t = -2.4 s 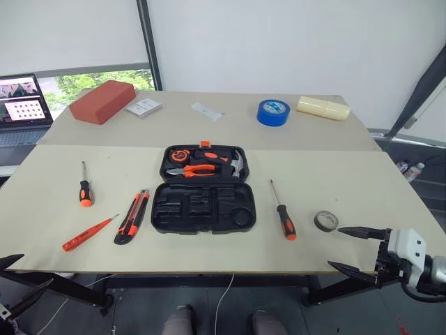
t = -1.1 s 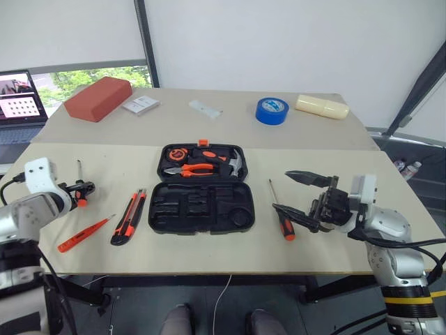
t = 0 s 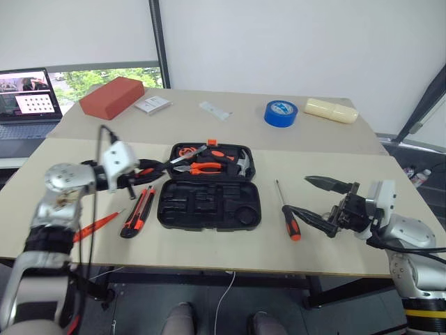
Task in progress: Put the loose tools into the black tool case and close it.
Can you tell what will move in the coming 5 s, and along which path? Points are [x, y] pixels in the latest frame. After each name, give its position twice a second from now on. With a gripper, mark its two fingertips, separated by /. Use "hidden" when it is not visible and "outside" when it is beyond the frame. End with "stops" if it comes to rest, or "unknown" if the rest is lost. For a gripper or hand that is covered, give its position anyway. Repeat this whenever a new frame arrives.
black and orange screwdriver: [167, 163] [192, 181] [195, 187] [196, 188] [198, 188] [196, 189] [194, 189] [194, 190] [192, 192] [188, 192] [188, 192]
black and orange screwdriver: [289, 215] [286, 213] [286, 213] [286, 213] [286, 214] [284, 212] [281, 211] [280, 211] [271, 209] [230, 196] [212, 193]
orange voltage tester pen: [94, 228] [90, 229] hidden hidden [92, 229] [91, 230] [89, 231] [89, 231] [85, 234] hidden [79, 236]
orange and black utility knife: [138, 213] [135, 214] [134, 214] [135, 214] [136, 214] [135, 215] [134, 215] [134, 215] [130, 218] [126, 219] [126, 219]
small black tape roll: [332, 223] [328, 221] [327, 221] [327, 221] [328, 221] [325, 219] [322, 218] [321, 217] hidden [316, 217] [317, 217]
black tool case: [210, 188] [207, 188] [206, 188] [207, 188] [208, 188] [205, 188] [203, 188] [202, 188] [201, 191] [198, 191] [197, 190]
left gripper: [162, 163]/[164, 172] [186, 178]/[187, 186] [188, 180]/[188, 193] [194, 175]/[195, 187] [201, 182]/[202, 186] [175, 200]/[180, 213] [150, 218]/[159, 241] [132, 228]/[148, 260] [148, 217]/[163, 250] [130, 212]/[152, 237] [124, 212]/[150, 233]
right gripper: [305, 178]/[287, 206] [308, 183]/[291, 211] [310, 184]/[292, 212] [310, 184]/[291, 212] [309, 186]/[290, 213] [317, 197]/[295, 219] [325, 208]/[300, 226] [311, 207]/[289, 223] [285, 213]/[273, 223] [246, 194]/[242, 206] [226, 186]/[226, 198]

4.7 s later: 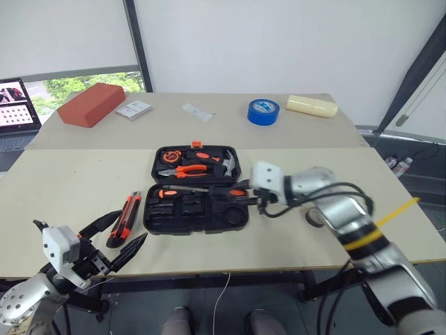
black and orange screwdriver: [213, 191] [211, 194] [212, 198] [210, 197] [209, 198] [210, 198] [210, 198] [208, 200] [208, 200] [209, 199] [214, 198]
orange voltage tester pen: hidden [79, 236] [78, 236] hidden hidden [77, 239] [77, 238] [74, 241] [73, 240] [75, 239] [90, 230]
left gripper: [123, 210]/[148, 232] [125, 213]/[151, 234] [126, 212]/[152, 234] [125, 210]/[151, 231] [86, 228]/[118, 243] [20, 265]/[55, 266] [19, 264]/[48, 266] [49, 232]/[70, 242] [63, 216]/[75, 223] [65, 222]/[78, 229] [78, 226]/[97, 235]
right gripper: [230, 186]/[230, 200] [223, 187]/[223, 196] [224, 166]/[226, 188] [206, 189]/[207, 192] [216, 184]/[216, 194] [247, 179]/[243, 204] [258, 191]/[255, 227] [251, 193]/[250, 234] [260, 196]/[258, 235] [263, 197]/[260, 235] [257, 194]/[255, 233]

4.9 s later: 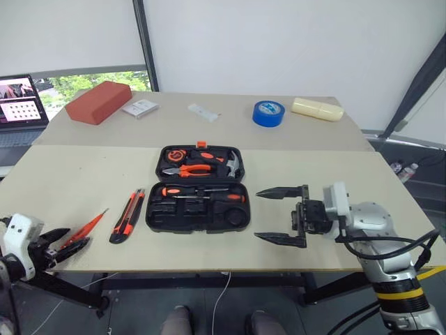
orange voltage tester pen: [83, 232] [120, 220] [158, 207] [182, 201] [177, 203] [178, 203] stops
left gripper: [70, 229]/[91, 237] [110, 217]/[122, 224] [150, 204]/[154, 212] [176, 199]/[174, 206] [172, 201]/[171, 209] [173, 200]/[172, 207] [177, 192]/[177, 200] [182, 189]/[180, 196] [181, 191]/[181, 197] stops
right gripper: [256, 194]/[254, 234] [262, 193]/[259, 232] [269, 192]/[264, 230] [273, 194]/[268, 229] [272, 194]/[267, 229] [271, 194]/[265, 230] [268, 194]/[261, 229] stops

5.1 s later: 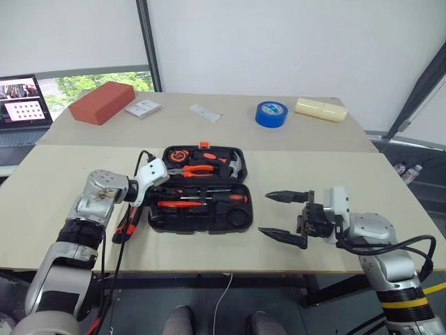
orange and black utility knife: [130, 217] [128, 218] [129, 218] [130, 217] [130, 216] [125, 219] [133, 217] [172, 213] [186, 217] [187, 220] [188, 219]
left gripper: [183, 195]/[181, 199] [182, 196]/[180, 201] [181, 198]/[180, 202] [116, 229]/[128, 233] [39, 259]/[69, 262] [96, 215]/[121, 218] [127, 216]/[140, 220] [165, 210]/[167, 219] [183, 207]/[182, 224] [194, 191]/[192, 219] [190, 201]/[192, 213]
right gripper: [265, 195]/[258, 228] [265, 195]/[258, 228] [265, 195]/[257, 227] [271, 197]/[264, 230] [278, 198]/[271, 233] [267, 191]/[262, 230] [264, 190]/[259, 228] [275, 196]/[271, 232] [280, 198]/[274, 233] stops

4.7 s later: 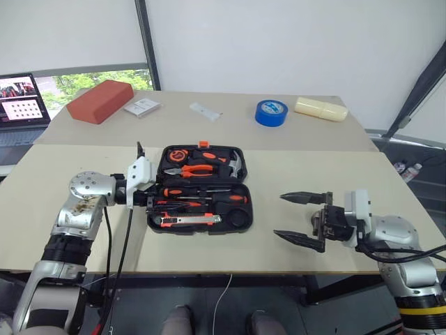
small black tape roll: [323, 221] [325, 221] [325, 222] [319, 217] [324, 221] [318, 219] [291, 214] [263, 216] [236, 218] [237, 219] [243, 221]
left gripper: [181, 182]/[190, 205] [195, 214]/[194, 218] [197, 214]/[196, 217] [172, 214]/[180, 242] [173, 211]/[183, 247] [174, 210]/[184, 247] [169, 210]/[180, 246] [165, 211]/[176, 246] [160, 212]/[173, 245] [148, 197]/[159, 221] [158, 191]/[162, 201]
right gripper: [279, 196]/[273, 231] [280, 199]/[272, 232] [315, 205]/[300, 232] [353, 224]/[333, 246] [327, 216]/[316, 235] [312, 216]/[306, 226] [288, 214]/[284, 223] [262, 212]/[260, 226] [236, 210]/[236, 230] [231, 192]/[234, 214] [240, 187]/[242, 197]

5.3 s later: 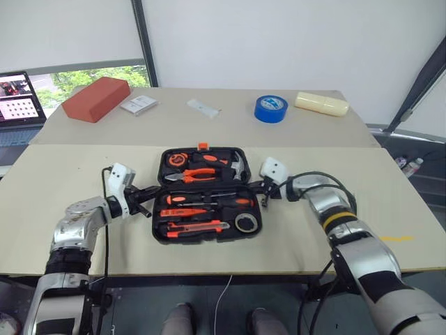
black and orange screwdriver: [196, 198] [207, 203] [206, 203] [206, 204] [206, 201] [206, 203] hidden hidden hidden hidden hidden
black and orange screwdriver: [222, 202] [232, 210] [232, 210] [231, 211] [231, 206] [231, 207] hidden hidden hidden hidden hidden
orange voltage tester pen: [185, 212] [196, 217] [196, 218] [195, 218] [196, 214] [195, 217] hidden hidden hidden hidden hidden
orange and black utility knife: [193, 228] [204, 235] [203, 235] [203, 236] [203, 229] [203, 233] hidden hidden hidden hidden hidden
small black tape roll: [246, 223] [258, 233] [258, 233] [257, 233] [258, 225] [258, 227] hidden hidden hidden hidden hidden
black tool case: [206, 195] [218, 202] [217, 202] [217, 202] [217, 197] [218, 205] [223, 216] [220, 216] [212, 205] [218, 203] [214, 204]
left gripper: [164, 187]/[164, 191] [176, 188]/[176, 191] [178, 182]/[178, 187] [180, 177]/[180, 182] [177, 175]/[177, 180] [163, 188]/[166, 192] [142, 194]/[152, 204] [169, 191]/[169, 195] [164, 210]/[164, 214] [198, 180]/[198, 183] [222, 193]/[222, 195]
right gripper: [245, 185]/[246, 188] [257, 189]/[258, 193] [255, 183]/[255, 188] [252, 178]/[252, 182] [254, 171]/[254, 176] [267, 179]/[264, 184] [290, 211]/[288, 219] [263, 240]/[262, 245] [248, 208]/[248, 211] [254, 215]/[254, 217] [245, 221]/[245, 224]

